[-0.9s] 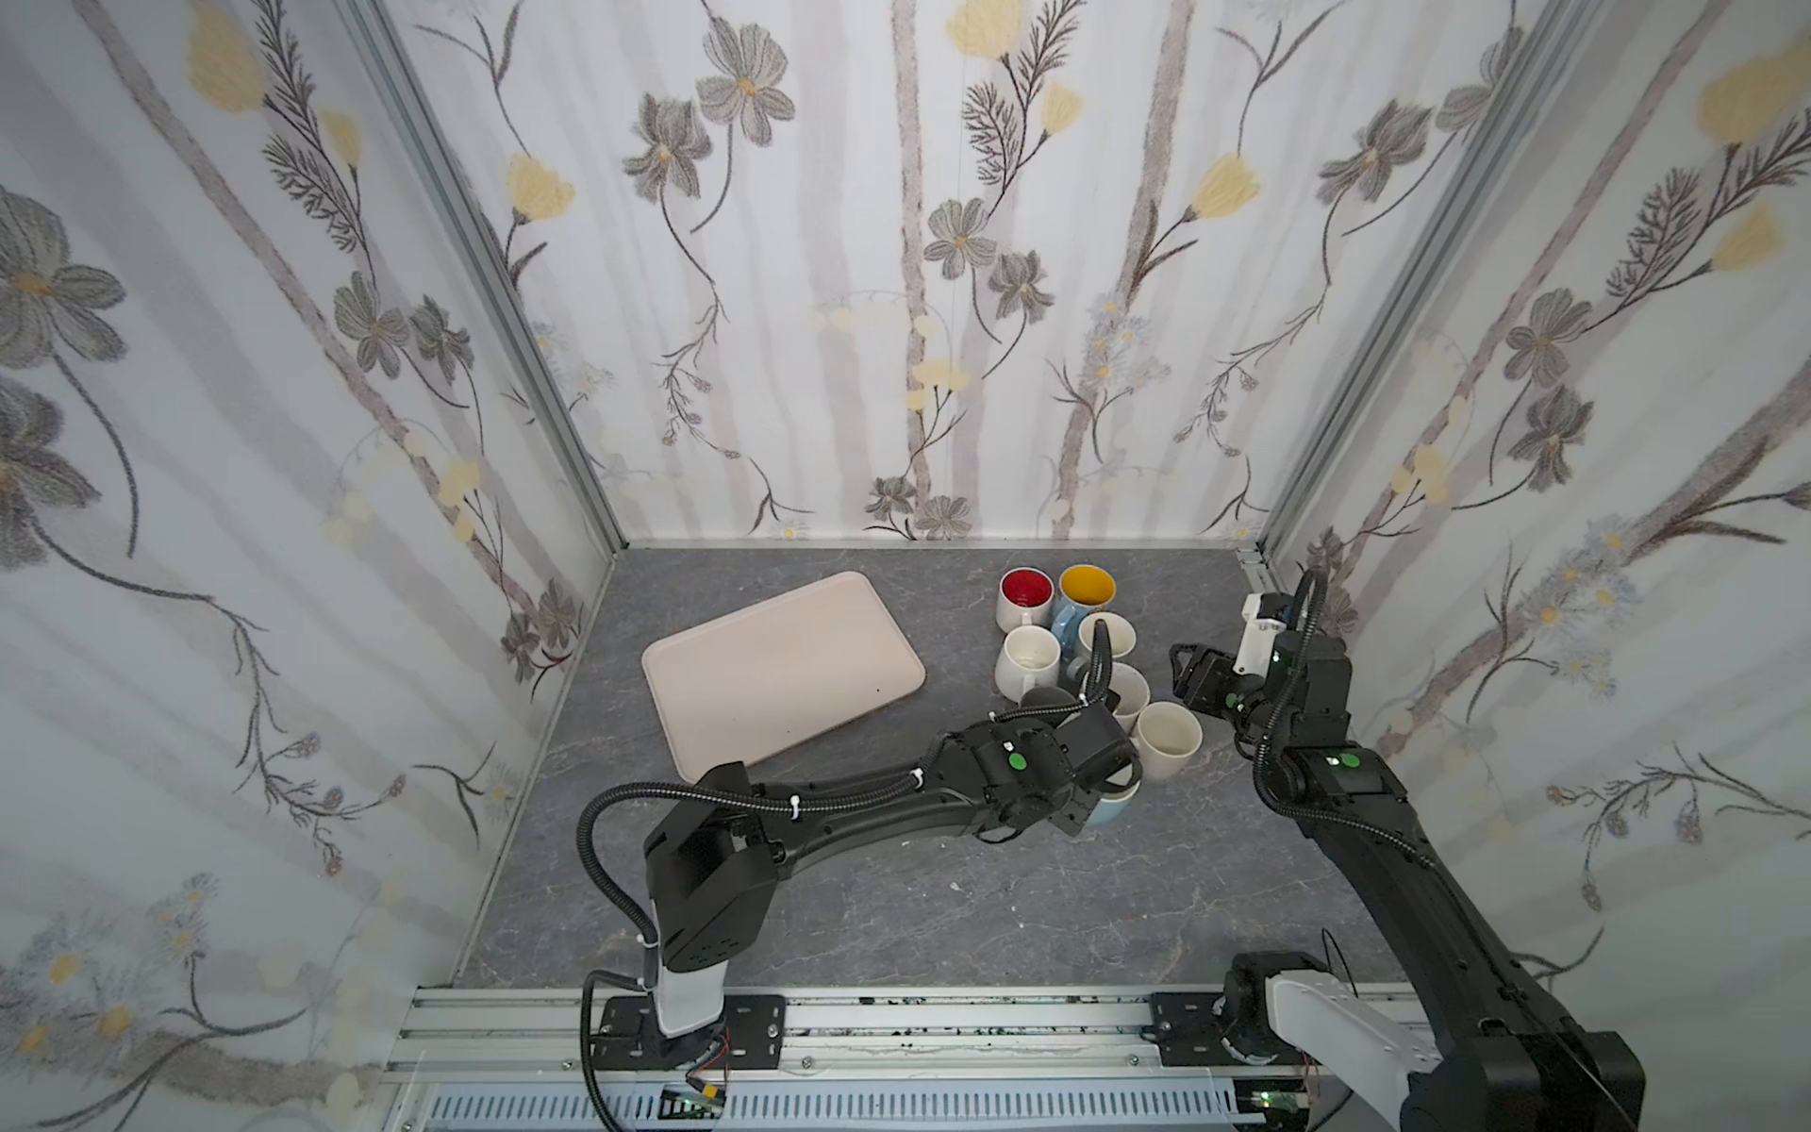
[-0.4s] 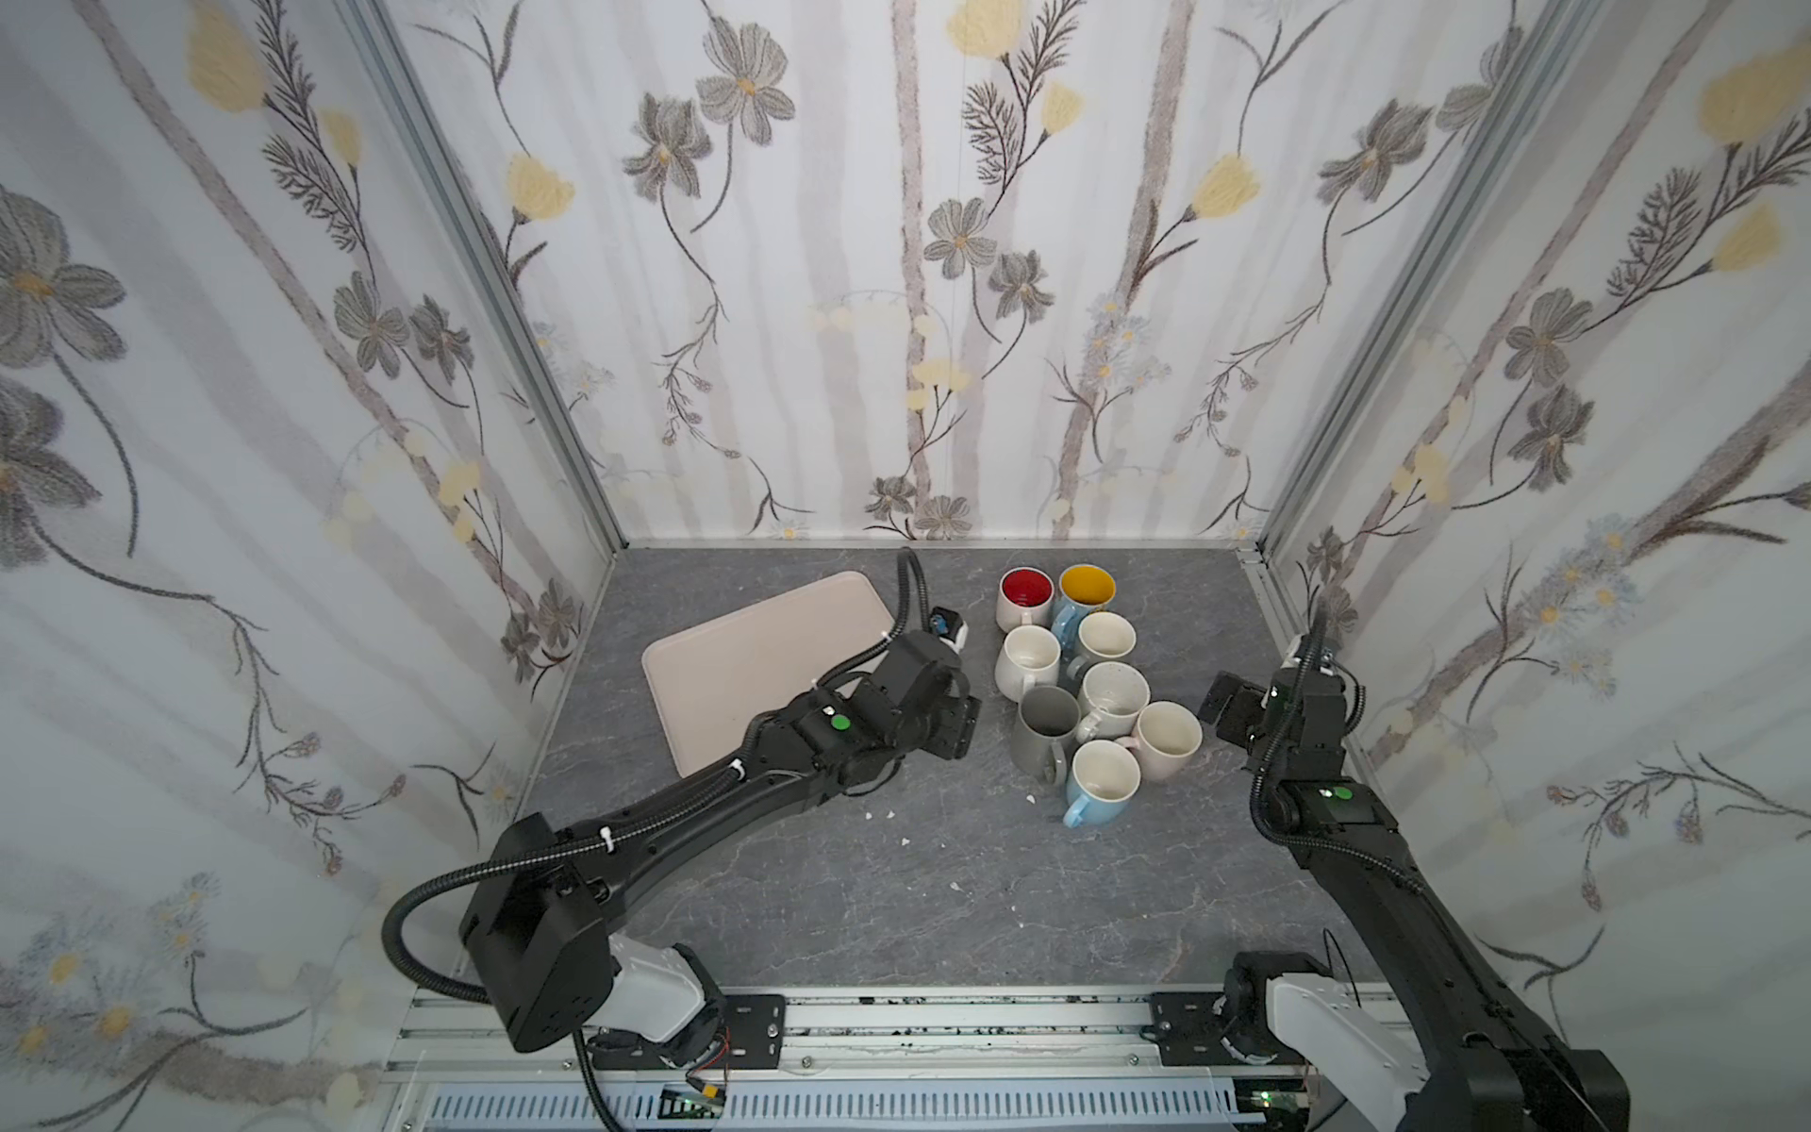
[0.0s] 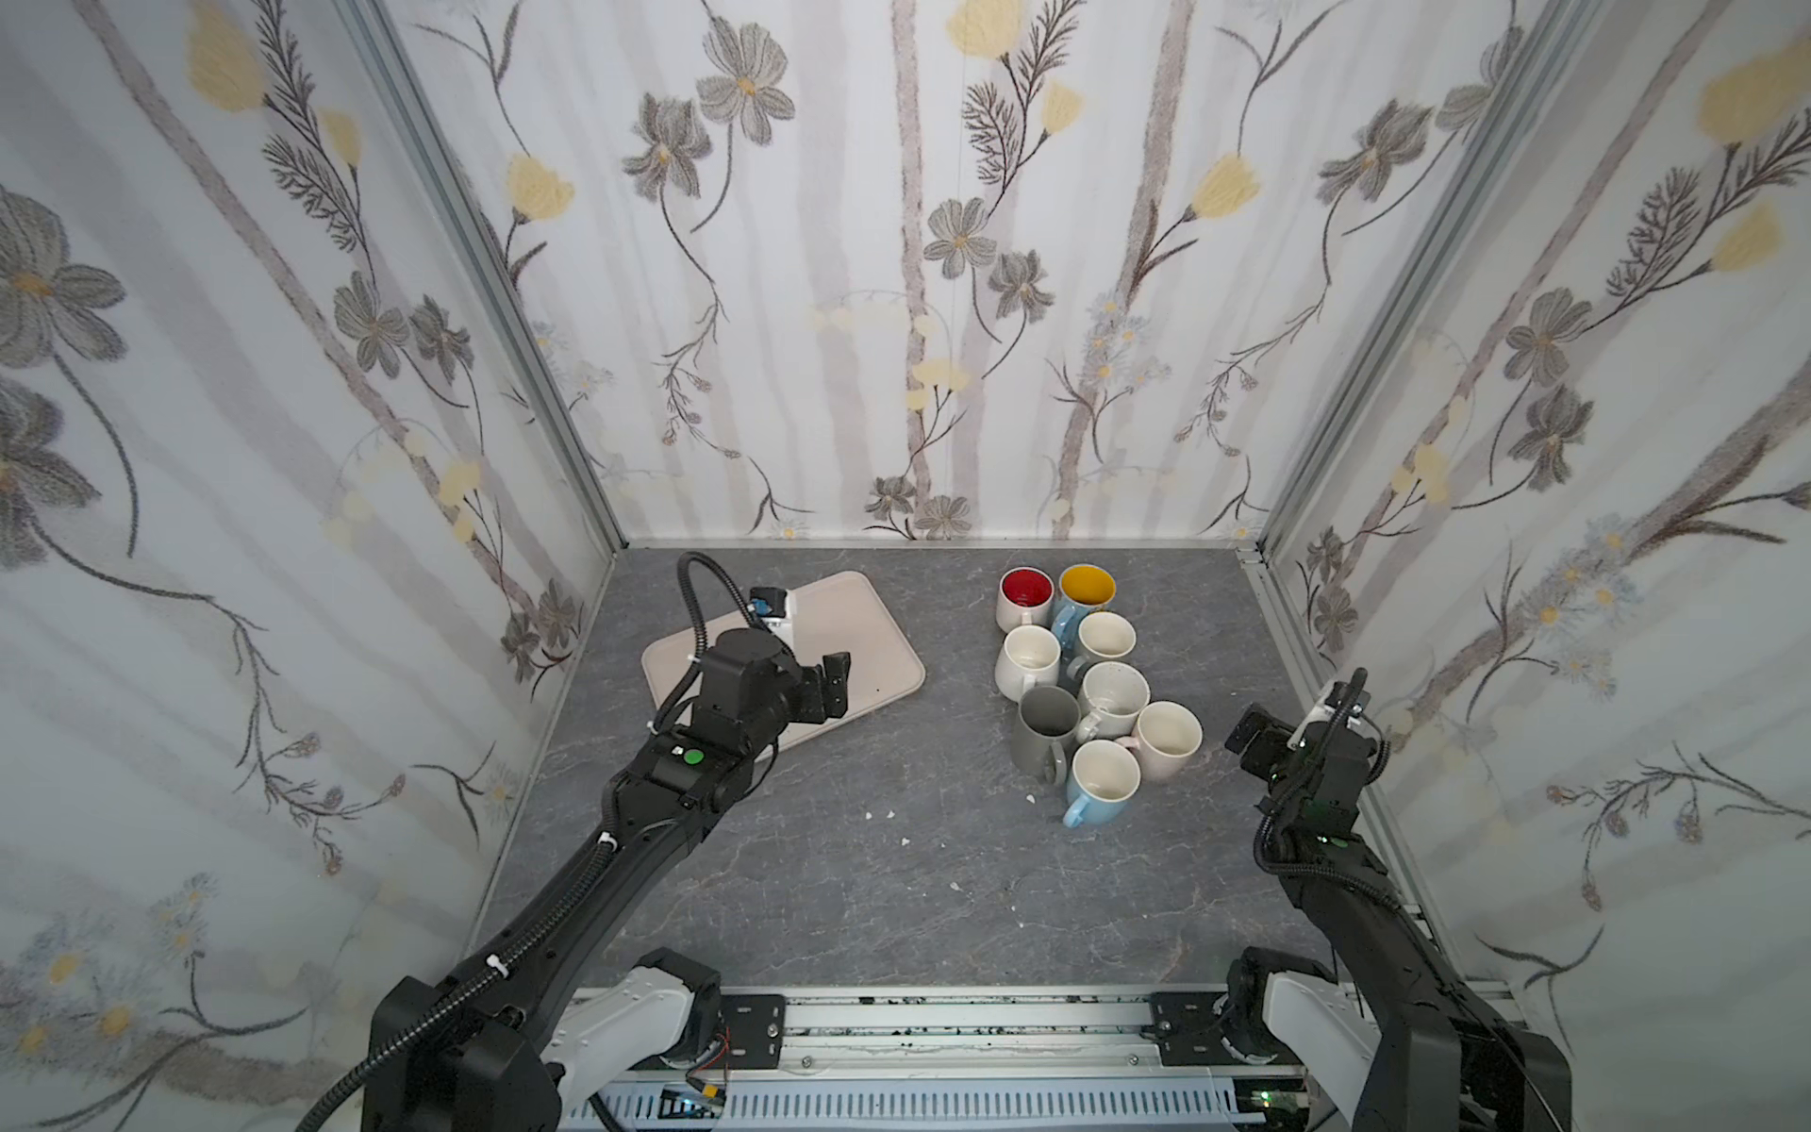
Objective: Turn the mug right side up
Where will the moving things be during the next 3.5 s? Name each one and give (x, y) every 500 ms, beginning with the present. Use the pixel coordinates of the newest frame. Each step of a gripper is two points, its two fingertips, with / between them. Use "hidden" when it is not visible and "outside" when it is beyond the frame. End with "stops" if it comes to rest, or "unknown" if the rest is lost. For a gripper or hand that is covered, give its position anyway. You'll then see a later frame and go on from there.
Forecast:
left gripper: (846, 659)/(812, 674) (758, 648)/(719, 674) (722, 679)/(674, 702) (728, 693)/(667, 704) (733, 682)/(668, 690) (746, 680)/(681, 685) (755, 677)/(691, 680) (758, 674)/(696, 676)
right gripper: (1237, 724)/(1262, 710) (1217, 707)/(1262, 719) (1197, 705)/(1254, 716) (1163, 697)/(1225, 702) stops

